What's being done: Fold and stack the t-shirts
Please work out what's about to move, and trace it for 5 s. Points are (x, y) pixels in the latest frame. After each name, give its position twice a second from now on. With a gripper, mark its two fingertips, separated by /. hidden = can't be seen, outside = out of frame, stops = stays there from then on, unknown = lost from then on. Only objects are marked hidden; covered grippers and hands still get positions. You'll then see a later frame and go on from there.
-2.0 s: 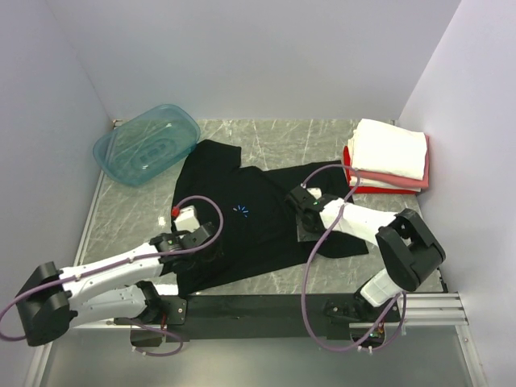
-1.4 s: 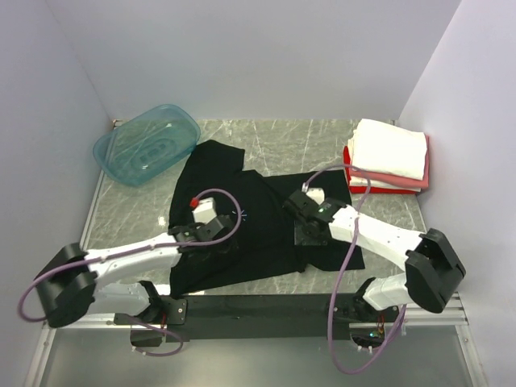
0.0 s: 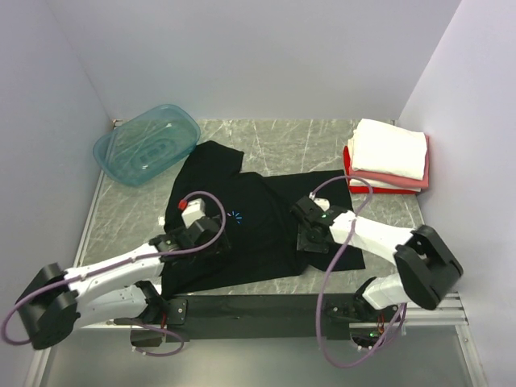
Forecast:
robot's left gripper: (206, 247)/(229, 240) (215, 248)/(237, 242) (205, 253)/(227, 246) (194, 167)/(217, 157) (204, 148)/(224, 143) (210, 151)/(228, 147) (209, 149)/(219, 147) (214, 148)/(214, 148) (211, 155)/(211, 155) (210, 153)/(210, 153) (209, 148)/(209, 148)
robot's right gripper: (302, 250)/(314, 251) (300, 254)/(311, 256) (296, 265)/(307, 267) (291, 220)/(303, 221) (290, 212)/(301, 213) (292, 210)/(304, 211) (298, 211)/(309, 212) (316, 198)/(327, 201) (331, 184)/(341, 187) (339, 185)/(349, 189) (343, 187)/(346, 188)

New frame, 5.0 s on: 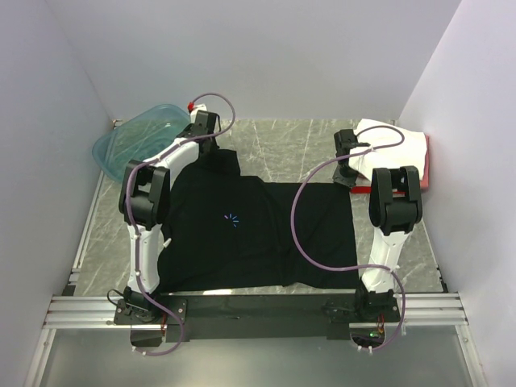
black t-shirt: (248, 229) (248, 229) (248, 229) (248, 229) (248, 230) (252, 233) (256, 236) (256, 241) (256, 245) stops
robot's left gripper: (209, 148)/(209, 148) (207, 150)/(207, 150) (206, 150)/(206, 150) (204, 151)/(204, 151) (201, 150)/(201, 150) (194, 149)/(194, 149) (180, 170)/(180, 170) (176, 201)/(176, 201) (172, 211)/(172, 211) (169, 223)/(177, 217) (178, 219)/(193, 210)
robot's right gripper: (343, 187)/(346, 189) (344, 187)/(344, 187) (340, 183)/(350, 187) (341, 187)/(344, 188) (347, 189)/(347, 189) (356, 183)/(356, 183) (362, 194)/(362, 194) (358, 212)/(358, 212) (366, 218)/(366, 218) (354, 222)/(364, 226) (346, 214)/(363, 221)

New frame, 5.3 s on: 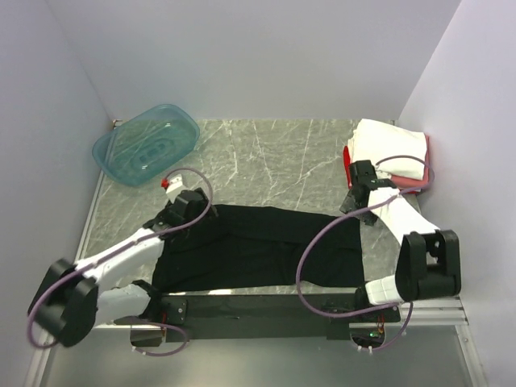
robot's left gripper: (196, 217)/(214, 208) (198, 213)/(215, 203) (193, 211)/(209, 200) (191, 204)/(208, 195) (185, 212)/(204, 203) (168, 220)/(187, 207) (170, 211)/(188, 198) (178, 207)/(196, 195) (180, 207)/(197, 195) (177, 207)/(195, 195) (175, 207)/(192, 195)
robot's right gripper: (350, 214)/(366, 222) (353, 217)/(366, 224) (360, 218)/(360, 218) (363, 206)/(365, 207) (350, 195)/(358, 198) (252, 199)/(260, 199) (220, 212)/(227, 211) (214, 217)/(221, 216) (213, 221)/(219, 220) (211, 231)/(217, 230) (210, 240)/(216, 239)

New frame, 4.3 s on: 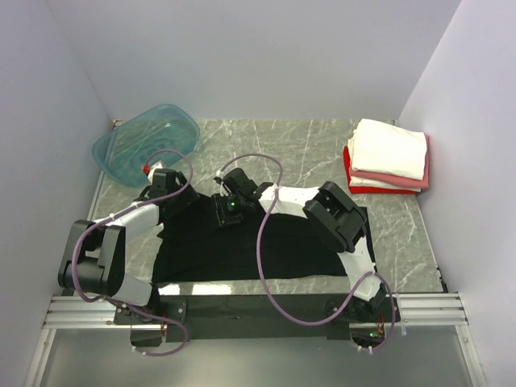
robot's left gripper: (178, 207)/(196, 195) (175, 206)/(193, 194) (174, 209)/(192, 197) (174, 208)/(191, 196) (174, 207)/(191, 195) (173, 207)/(191, 195) (172, 207)/(190, 195) (171, 207)/(188, 194) (164, 207)/(181, 194) (158, 204)/(175, 190) (155, 203)/(172, 191)
robot's right gripper: (211, 229)/(217, 228) (210, 236)/(216, 235) (207, 243)/(213, 241) (200, 236)/(206, 234) (197, 233)/(203, 231) (204, 242)/(207, 241) (204, 251)/(208, 248) (212, 261)/(216, 258) (299, 203)/(306, 205) (362, 203)/(371, 210) (361, 209)/(369, 215)

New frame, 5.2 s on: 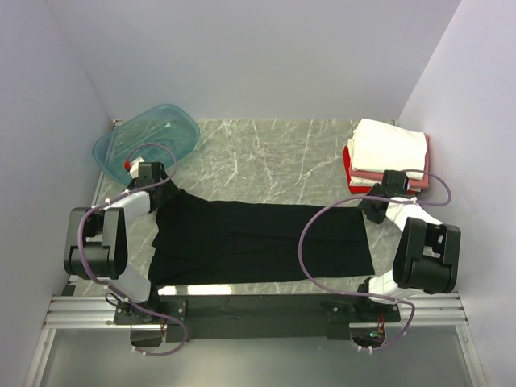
black t-shirt: (256, 240) (256, 240) (256, 240) (256, 240) (257, 240) (258, 240) (259, 239) (260, 238) (265, 231) (272, 220) (277, 212)
robot's left gripper: (156, 203)/(173, 191) (161, 199)/(177, 188) (170, 191)/(177, 186) (175, 189)/(175, 189) (167, 189)/(167, 189) (162, 192)/(162, 192) (164, 190)/(178, 180) (190, 220)/(205, 212) (203, 206)/(217, 198) (219, 182)/(232, 175) (228, 163)/(242, 157)
robot's right gripper: (359, 209)/(367, 216) (356, 210)/(363, 215) (357, 211)/(360, 213) (359, 212)/(359, 212) (362, 213)/(362, 213) (365, 214)/(365, 214) (364, 210)/(369, 213) (350, 201)/(358, 205) (315, 218)/(323, 220) (310, 216)/(319, 219) (304, 225)/(313, 226)

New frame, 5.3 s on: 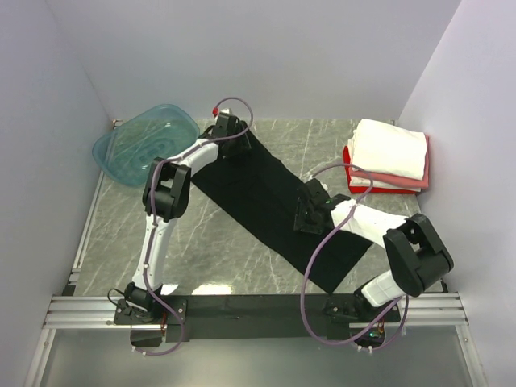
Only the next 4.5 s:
black t-shirt: (280, 208) (280, 207) (280, 207) (280, 206) (278, 206) (277, 208) (274, 210) (270, 207) stops
robot's left gripper: (236, 154)/(250, 149) (241, 150)/(256, 146) (236, 145)/(252, 140) (226, 177)/(243, 172) (226, 176)/(242, 172) (229, 170)/(245, 166) (238, 163)/(253, 160) (249, 155)/(264, 154) (244, 156)/(261, 154) (236, 188)/(256, 187)
robot's right gripper: (296, 229)/(304, 231) (285, 231)/(294, 232) (305, 221)/(316, 224) (310, 229)/(321, 232) (305, 229)/(316, 232) (296, 236)/(307, 239) (284, 244)/(295, 247) (271, 246)/(282, 248) (270, 244)/(281, 245) (292, 254)/(305, 255)

